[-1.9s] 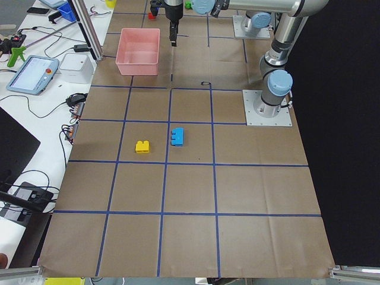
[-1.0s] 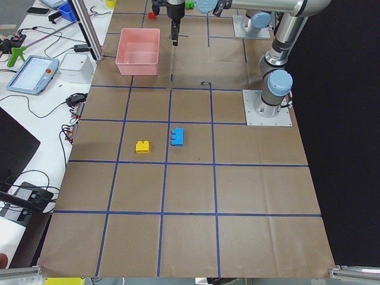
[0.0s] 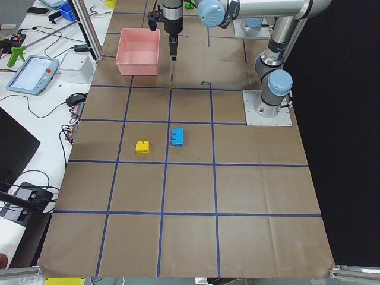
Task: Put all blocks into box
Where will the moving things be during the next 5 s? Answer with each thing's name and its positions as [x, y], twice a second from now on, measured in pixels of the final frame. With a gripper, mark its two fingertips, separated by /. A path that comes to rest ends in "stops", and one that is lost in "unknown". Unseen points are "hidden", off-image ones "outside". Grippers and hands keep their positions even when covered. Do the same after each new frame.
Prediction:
robot's left gripper: [174, 60]/[175, 47] [176, 98]/[178, 82] [181, 119]/[185, 103] [178, 118]/[189, 105] [174, 112]/[192, 107] [170, 118]/[188, 117] [170, 126]/[187, 127] [170, 132]/[186, 133] [171, 133]/[187, 134] stops
robot's right gripper: outside outside outside outside outside [191, 3]/outside [189, 5]/outside [189, 7]/[187, 1] [191, 8]/[189, 2] [192, 7]/[190, 3] outside

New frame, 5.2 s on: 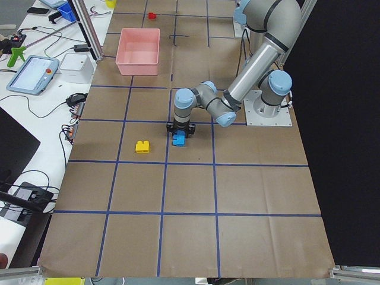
blue block: [179, 138] [178, 138] [172, 134] [161, 126] [152, 104] [144, 79] [136, 56] [139, 52] [141, 48] [140, 61] [140, 62]
green block: hidden [158, 4] [153, 21] [146, 51] [144, 55] stops
robot's left gripper: [174, 135]/[187, 136] [174, 136]/[185, 137] [167, 135]/[178, 136] [154, 126]/[167, 126] [144, 105]/[157, 103] [133, 83]/[143, 77] [128, 58]/[133, 51] [131, 45]/[134, 38] [137, 53]/[139, 46] [135, 53]/[137, 44] [130, 44]/[132, 33]
robot's right gripper: outside outside [151, 27]/[146, 26] [147, 40]/[140, 39] [147, 34]/[139, 32] [151, 11]/[145, 5] [153, 6]/outside [154, 14]/[153, 6] [155, 16]/[155, 9] [154, 17]/[154, 10] [154, 19]/[153, 13]

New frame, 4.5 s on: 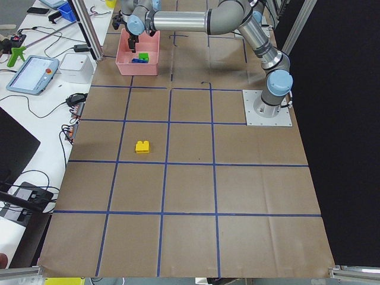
yellow block: [142, 147] [142, 147] [142, 147] [142, 147] [142, 147] [142, 147] [142, 147] [142, 147] [141, 148] [141, 148] [138, 117]
red block: hidden hidden hidden [148, 4] [144, 16] [139, 29] [136, 33] [136, 38] [135, 43] [135, 47] hidden
robot's left gripper: [135, 52]/[137, 44] [130, 44]/[132, 33] [130, 56]/[131, 43] [132, 97]/[134, 82] [135, 136]/[138, 119] [139, 149]/[141, 134] [144, 154]/[145, 139] [144, 155]/[145, 141] [143, 155]/[144, 143] [142, 153]/[143, 143] [135, 135]/[137, 125]
robot's right gripper: [154, 17]/[154, 10] [154, 19]/[153, 13] [154, 17]/[154, 14] [152, 8]/[151, 5] [149, 16]/[149, 14] [140, 32]/[141, 31] [137, 36]/[138, 34] [137, 34]/[138, 30] [143, 22]/[143, 17] [169, 1]/outside [191, 1]/outside

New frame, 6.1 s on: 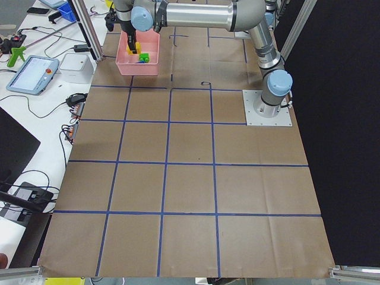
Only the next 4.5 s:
yellow block: [134, 48] [139, 44] [140, 52] [141, 61] stops
robot's left gripper: [135, 55]/[135, 46] [141, 48]/[141, 41] [141, 56]/[142, 48] [136, 48]/[137, 37] [144, 41]/[146, 29] [166, 42]/[169, 30] [175, 42]/[178, 30] stops

